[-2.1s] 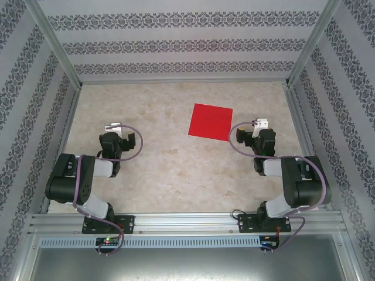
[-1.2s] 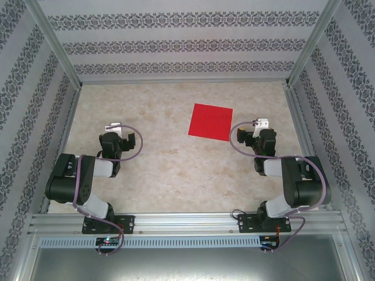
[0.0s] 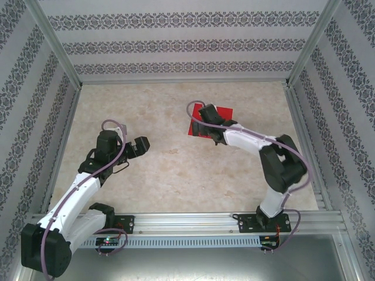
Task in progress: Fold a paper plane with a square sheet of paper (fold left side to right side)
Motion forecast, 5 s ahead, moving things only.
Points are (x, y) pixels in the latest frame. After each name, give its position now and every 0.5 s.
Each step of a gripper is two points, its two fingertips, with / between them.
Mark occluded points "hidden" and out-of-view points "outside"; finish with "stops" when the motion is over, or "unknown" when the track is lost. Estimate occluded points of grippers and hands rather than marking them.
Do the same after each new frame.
red square paper sheet: (211, 122) (211, 122) (207, 128) (199, 144) (195, 156) (195, 157) (195, 158) (195, 159) (194, 156) (193, 153) (204, 136)
robot's left gripper: (130, 147)/(147, 142) (128, 149)/(145, 144) (126, 150)/(144, 145) (125, 151)/(143, 145) (126, 152)/(144, 147) (159, 157)/(169, 154) (174, 157)/(184, 156) (176, 158)/(184, 157) (177, 158)/(185, 157) (165, 152)/(177, 149) (158, 131)/(166, 135)
robot's right gripper: (198, 127)/(217, 125) (201, 121)/(220, 122) (197, 131)/(216, 131) (184, 153)/(203, 152) (179, 172)/(198, 167) (198, 147)/(219, 146) (206, 153)/(225, 154) (201, 154)/(220, 155) (193, 157)/(205, 157) (198, 150)/(202, 150) (205, 135)/(208, 133)

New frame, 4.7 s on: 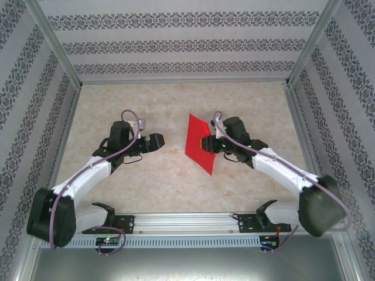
red square paper sheet: (200, 143) (207, 131) (197, 140) (192, 140) (189, 146) (185, 158) (183, 159) (183, 160) (185, 160) (188, 160) (190, 159)
robot's left gripper: (154, 143)/(166, 140) (161, 126)/(168, 135) (170, 128)/(173, 142) (174, 138)/(174, 138) (174, 142)/(174, 142) (171, 156)/(171, 156) (170, 156)/(170, 156) (169, 156)/(170, 156) (174, 152)/(181, 150) (181, 155)/(187, 152) (183, 153)/(186, 151)
robot's right gripper: (202, 143)/(205, 142) (204, 134)/(206, 131) (195, 146)/(196, 142) (199, 137)/(204, 130) (214, 136)/(233, 131) (208, 146)/(221, 146) (198, 153)/(198, 153) (195, 158)/(195, 158) (194, 158)/(194, 158) (194, 150)/(196, 151) (190, 152)/(194, 154)

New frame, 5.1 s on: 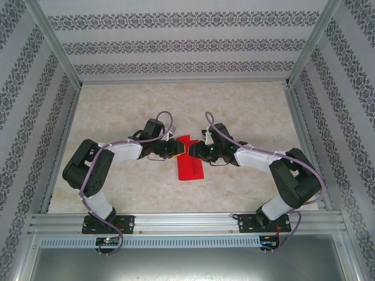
robot's left gripper: (183, 153)/(186, 151) (182, 153)/(186, 152) (173, 156)/(181, 154) (179, 159)/(186, 158) stops
robot's right gripper: (189, 153)/(193, 155) (191, 156)/(191, 156) (199, 159)/(199, 159) (200, 159)/(200, 159) (207, 152)/(214, 153) (214, 152)/(223, 154) (213, 149)/(225, 152) (212, 149)/(223, 152) (202, 156)/(202, 156) (199, 160)/(199, 160) (199, 161)/(199, 161)

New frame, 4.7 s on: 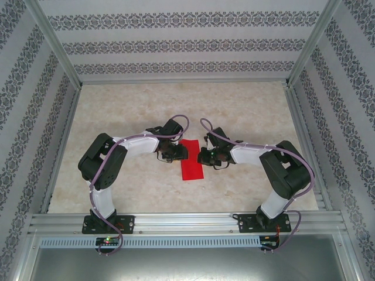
robot's left gripper: (179, 160)/(186, 159) (174, 156)/(186, 156) (187, 155)/(191, 155) (186, 164)/(188, 163) (178, 161)/(180, 161) (187, 153)/(188, 152) (184, 155)/(186, 154) (176, 147)/(178, 146) (187, 156)/(189, 156) stops
robot's right gripper: (199, 161)/(199, 161) (199, 161)/(199, 161) (199, 161)/(199, 161) (199, 162)/(199, 162) (198, 161)/(198, 161) (198, 161)/(198, 161) (198, 161)/(198, 161) (198, 161)/(198, 161) (198, 161)/(198, 161) (199, 158)/(199, 158) (193, 146)/(193, 146)

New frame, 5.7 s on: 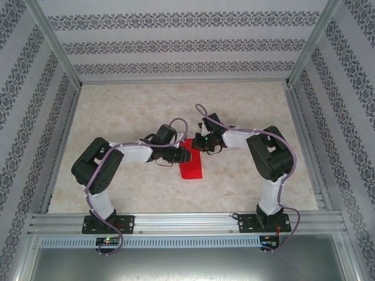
robot's left gripper: (189, 159)/(191, 159) (186, 166)/(188, 166) (186, 181)/(188, 181) (184, 163)/(187, 163) (187, 163)/(189, 163) (188, 165)/(190, 165) (188, 165)/(190, 165) (187, 159)/(190, 159) (182, 152)/(184, 152) (181, 146)/(183, 146) (183, 138)/(184, 138)
robot's right gripper: (193, 148)/(193, 148) (192, 148)/(192, 148) (192, 148)/(192, 148) (192, 148)/(192, 148) (191, 149)/(191, 149) (191, 145)/(194, 146) (199, 170)/(200, 170) stops

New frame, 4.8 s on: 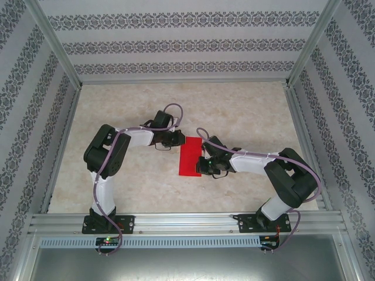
robot's left gripper: (183, 142)/(184, 142) (181, 134)/(183, 133) (171, 129)/(174, 129) (183, 157)/(185, 157) (183, 161)/(185, 160) (183, 161)/(184, 161) (183, 161)/(185, 161) (183, 161)/(185, 161) (186, 153)/(188, 153) (183, 149)/(185, 149) (181, 153)/(183, 153)
robot's right gripper: (198, 171)/(198, 171) (198, 171)/(198, 171) (196, 159)/(205, 159) (206, 156)/(221, 162) (205, 157)/(220, 163) (201, 161)/(210, 166) (197, 170)/(205, 175) (198, 170)/(206, 174) stops

